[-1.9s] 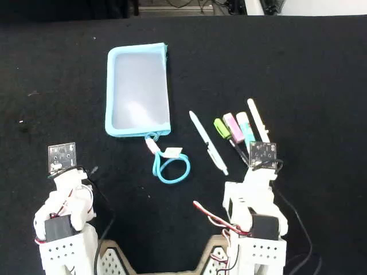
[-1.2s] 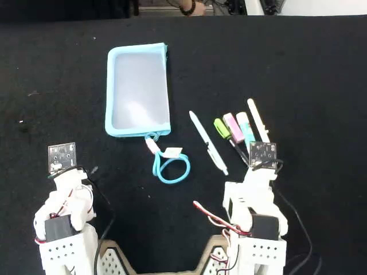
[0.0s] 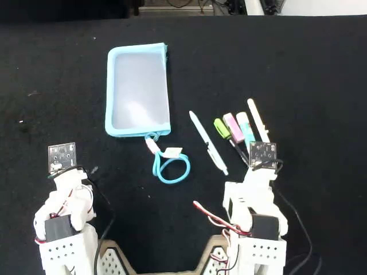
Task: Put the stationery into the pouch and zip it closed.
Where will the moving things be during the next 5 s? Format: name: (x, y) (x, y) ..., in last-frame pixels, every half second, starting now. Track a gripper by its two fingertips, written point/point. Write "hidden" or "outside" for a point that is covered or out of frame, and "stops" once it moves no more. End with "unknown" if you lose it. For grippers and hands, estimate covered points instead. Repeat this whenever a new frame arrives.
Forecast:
left gripper: (72, 187)/(79, 186) (72, 187)/(79, 186) (72, 187)/(79, 186) (67, 178)/(74, 178) (61, 170)/(68, 169) (56, 162)/(64, 161) (73, 154)/(81, 155) (77, 145)/(85, 145) (76, 150)/(85, 148) (74, 154)/(83, 151) (69, 156)/(77, 152)
right gripper: (253, 183)/(260, 184) (253, 183)/(260, 184) (253, 183)/(260, 184) (253, 183)/(260, 184) (253, 183)/(260, 184) (253, 183)/(260, 184) (253, 183)/(260, 184) (245, 173)/(254, 173) (199, 159)/(212, 154) (169, 152)/(185, 144) (163, 156)/(181, 146)

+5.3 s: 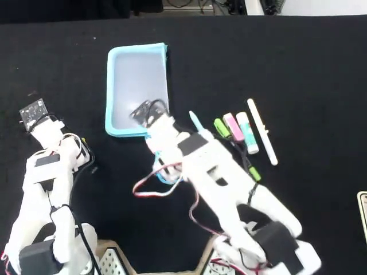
translucent zip pouch with blue trim: (138, 91) (139, 91) (139, 92) (140, 93) (141, 94) (141, 95) (145, 101) (149, 107) (151, 111) stops
right gripper: (159, 159)/(179, 147) (175, 164)/(189, 156) (192, 169)/(198, 164) (190, 167)/(196, 163) (184, 164)/(191, 160) (178, 161)/(186, 156) (183, 160)/(190, 155) (191, 159)/(196, 156) (193, 164)/(199, 160) (191, 172)/(200, 166) (188, 176)/(199, 168)

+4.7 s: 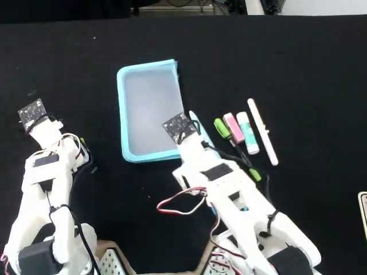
translucent zip pouch with blue trim: (151, 112) (151, 112) (152, 112) (153, 112) (152, 110) (140, 104) (128, 99) (126, 113) (128, 99) (119, 102) (112, 105)
left gripper: (65, 158)/(74, 153) (65, 158)/(74, 153) (69, 151)/(78, 147) (88, 126)/(100, 125) (113, 130)/(123, 132) (102, 142)/(113, 142) (91, 154)/(103, 151) (68, 155)/(81, 150) (93, 158)/(107, 156) (81, 159)/(95, 157) (71, 158)/(86, 157)
right gripper: (190, 175)/(200, 168) (186, 176)/(199, 168) (192, 171)/(197, 167) (203, 159)/(208, 156) (193, 146)/(198, 143) (165, 139)/(170, 135) (138, 131)/(143, 126) (119, 153)/(124, 147) (131, 127)/(137, 121) (125, 145)/(130, 138) (121, 159)/(126, 152)

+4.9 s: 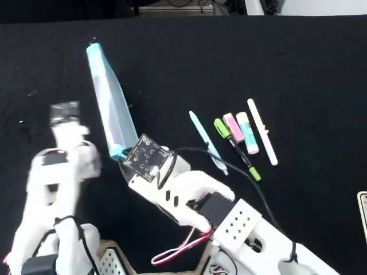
translucent zip pouch with blue trim: (112, 105) (112, 105) (112, 106) (112, 106) (112, 106) (112, 106) (113, 105) (117, 104) (120, 102) (123, 103) (126, 105)
left gripper: (71, 159)/(86, 158) (69, 153)/(85, 153) (70, 147)/(88, 150) (89, 143)/(109, 150) (101, 141)/(120, 149) (106, 142)/(121, 148) (109, 142)/(115, 145) (102, 137)/(109, 140) (96, 132)/(102, 134) stops
right gripper: (120, 159)/(125, 152) (126, 159)/(131, 152) (131, 159)/(135, 153) (130, 159)/(135, 153) (130, 159)/(135, 153) (130, 159)/(135, 153) (132, 158)/(136, 152) (136, 154)/(141, 148) (141, 149)/(146, 143) (144, 146)/(149, 141) (145, 145)/(150, 140)

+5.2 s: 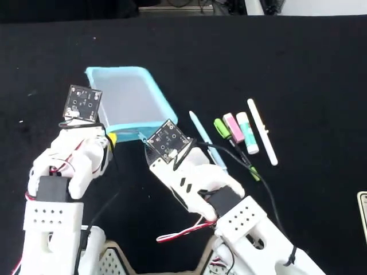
translucent zip pouch with blue trim: (131, 104) (140, 108) (134, 115) (133, 118) (134, 118) (134, 118) (132, 117) (130, 116) stops
left gripper: (98, 132)/(104, 133) (95, 128)/(101, 129) (85, 117)/(90, 118) (87, 112)/(93, 114) (89, 112)/(94, 113) (88, 112)/(94, 113) (85, 112)/(91, 113) (82, 112)/(88, 113) (81, 113)/(87, 114) stops
right gripper: (145, 145)/(150, 140) (146, 141)/(151, 135) (150, 133)/(156, 125) (159, 126)/(165, 120) (164, 129)/(178, 118) (175, 130)/(197, 116) (196, 127)/(223, 111) (217, 124)/(250, 107) (230, 126)/(257, 118) (230, 129)/(253, 122) (231, 130)/(249, 124)

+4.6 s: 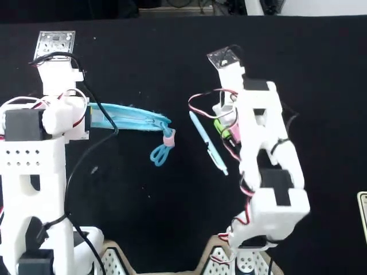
pink eraser: (233, 128) (236, 129) (239, 129) (267, 155) hidden hidden hidden (210, 135) (146, 130) (123, 125) (126, 118)
left gripper: (82, 114)/(88, 115) (82, 116)/(88, 116) (83, 117)/(88, 118) (83, 118)/(88, 119) (83, 118)/(89, 119) (83, 118)/(89, 119) (84, 119)/(89, 119) (84, 119)/(89, 119) (84, 119)/(89, 119) (84, 119)/(90, 119) (86, 121)/(91, 121)
right gripper: (229, 129)/(251, 123) (231, 130)/(248, 125) (233, 131)/(245, 127) (261, 156)/(274, 154) (296, 189)/(308, 190) (291, 182)/(303, 181) (286, 175)/(299, 172) (213, 139)/(233, 130) (132, 130)/(148, 115) (112, 129)/(127, 112) (115, 118)/(128, 105)

